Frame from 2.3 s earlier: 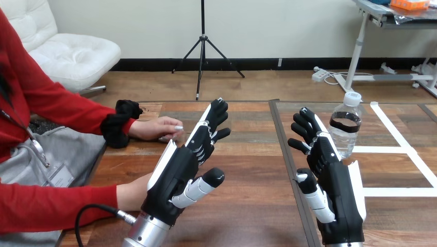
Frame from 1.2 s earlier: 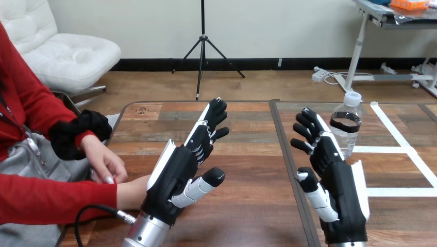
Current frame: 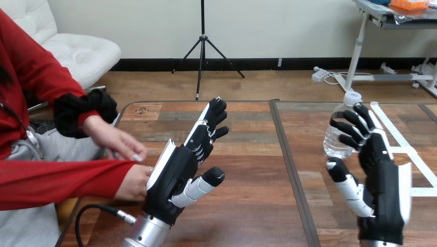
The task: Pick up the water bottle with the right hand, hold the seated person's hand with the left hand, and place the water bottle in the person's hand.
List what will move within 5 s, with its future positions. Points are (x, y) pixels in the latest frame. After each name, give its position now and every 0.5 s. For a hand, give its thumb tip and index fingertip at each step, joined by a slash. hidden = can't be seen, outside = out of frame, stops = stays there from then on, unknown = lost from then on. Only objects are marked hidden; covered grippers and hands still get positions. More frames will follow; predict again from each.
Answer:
right robot hand: (332, 162)/(358, 104) (348, 158)/(378, 109) (354, 153)/(390, 107) (356, 144)/(394, 102) (357, 134)/(397, 94) (358, 124)/(401, 85) (358, 113)/(403, 74) (358, 100)/(402, 58) (352, 93)/(396, 50) (341, 94)/(381, 55) (331, 98)/(367, 61)
human hand with black scrunchie on the right: (140, 159)/(146, 153) (129, 160)/(136, 155) (123, 158)/(131, 154) (128, 149)/(137, 147) (150, 133)/(155, 135) (173, 116)/(174, 124) (186, 108)/(185, 118) (186, 111)/(185, 120) stops
human hand with ring on the left: (154, 169)/(160, 175) (153, 174)/(158, 177) (143, 165)/(149, 167) (138, 156)/(142, 164) outside outside outside outside outside outside outside

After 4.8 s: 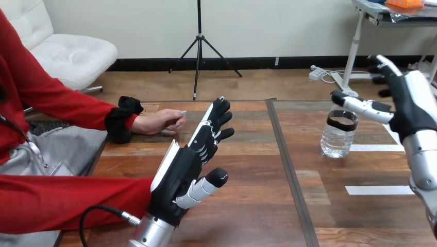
clear water bottle with white cap: (341, 127) (341, 127) (341, 127) (341, 127) (341, 127) (340, 127) (337, 128) (329, 134) (323, 138) stops
left robot hand: (223, 175)/(223, 99) (224, 177)/(222, 101) (223, 177)/(221, 100) (223, 179)/(220, 101) (222, 184)/(218, 107) (219, 188)/(216, 110) (216, 190)/(213, 109) (212, 194)/(211, 109) stops
right robot hand: (334, 96)/(371, 58) (326, 102)/(361, 66) (320, 102)/(355, 67) (319, 104)/(354, 69) (319, 113)/(353, 79) (319, 121)/(351, 86) (319, 128)/(349, 90) (319, 134)/(344, 96) (311, 134)/(339, 111) (310, 132)/(337, 111) (311, 130)/(336, 107)

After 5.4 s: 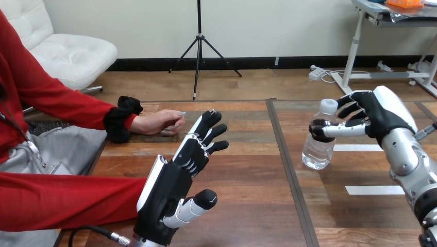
clear water bottle with white cap: (321, 136) (321, 136) (321, 136) (321, 136) (321, 136) (321, 136) (318, 135) (315, 135) (312, 135) stops
left robot hand: (213, 197)/(213, 111) (211, 196)/(213, 111) (210, 197)/(211, 111) (211, 198)/(213, 112) (205, 197)/(209, 111) (202, 197)/(208, 111) (194, 197)/(204, 110) (185, 198)/(198, 111) (176, 201)/(190, 115) (167, 203)/(183, 116) (158, 204)/(176, 116)
right robot hand: (311, 129)/(335, 104) (309, 126)/(338, 98) (309, 129)/(344, 100) (307, 131)/(341, 104) (309, 127)/(344, 101) (305, 132)/(341, 107) (295, 135)/(337, 114) (288, 136)/(332, 116) (284, 136)/(328, 113) (282, 138)/(328, 115) (281, 139)/(328, 116)

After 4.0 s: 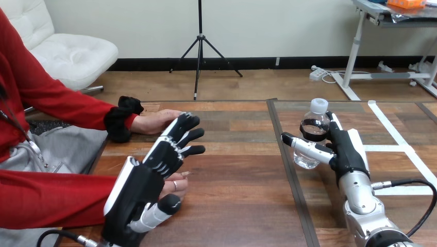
clear water bottle with white cap: (312, 135) (311, 135) (310, 135) (304, 136) (297, 137) (294, 137) (291, 136) (291, 136) (291, 136) (286, 133) (280, 129)
left robot hand: (176, 201)/(190, 115) (167, 203)/(183, 116) (158, 204)/(176, 116) (155, 207)/(173, 117) (153, 211)/(172, 117) (152, 213)/(171, 118) (151, 215)/(171, 119) (152, 216)/(173, 120) (154, 218)/(176, 121) (152, 215)/(175, 119) (151, 213)/(174, 117)
right robot hand: (284, 136)/(328, 113) (282, 138)/(328, 115) (281, 139)/(328, 116) (283, 138)/(321, 123) (285, 136)/(312, 132) (288, 137)/(311, 138) (292, 139)/(312, 144) (294, 137)/(313, 143) (296, 138)/(314, 142) (289, 140)/(308, 138) (282, 143)/(302, 134)

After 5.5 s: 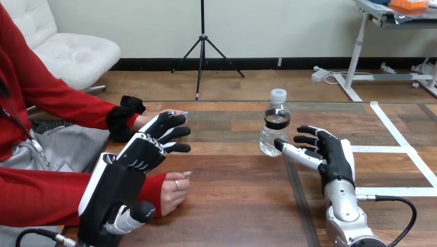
left robot hand: (150, 209)/(173, 113) (149, 207)/(172, 111) (151, 209)/(173, 111) (150, 209)/(172, 111) (148, 209)/(171, 111) (150, 208)/(172, 111) (153, 208)/(173, 111) (155, 208)/(173, 111) (154, 206)/(172, 111) (157, 206)/(176, 113) (169, 194)/(185, 115)
right robot hand: (277, 142)/(299, 128) (277, 139)/(307, 125) (280, 137)/(318, 123) (279, 139)/(318, 124) (277, 141)/(318, 126) (273, 137)/(314, 120) (268, 131)/(308, 113) (265, 124)/(302, 107) (262, 119)/(298, 104) stops

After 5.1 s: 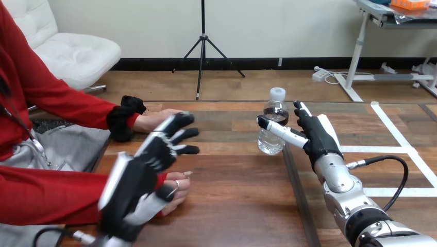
left robot hand: (171, 191)/(187, 115) (202, 163)/(213, 105) (234, 136)/(241, 91) (264, 116)/(264, 78) (282, 100)/(274, 66) (287, 89)/(274, 62) (282, 88)/(271, 66) (275, 85)/(265, 70) (270, 80)/(260, 68) (266, 79)/(252, 70) (266, 81)/(249, 74)
right robot hand: (259, 120)/(297, 104) (267, 112)/(300, 102) (277, 99)/(303, 98) (290, 86)/(309, 88) (303, 76)/(318, 78) (314, 71)/(323, 72) (321, 70)/(317, 67) (336, 70)/(333, 70) (340, 72)/(337, 72) stops

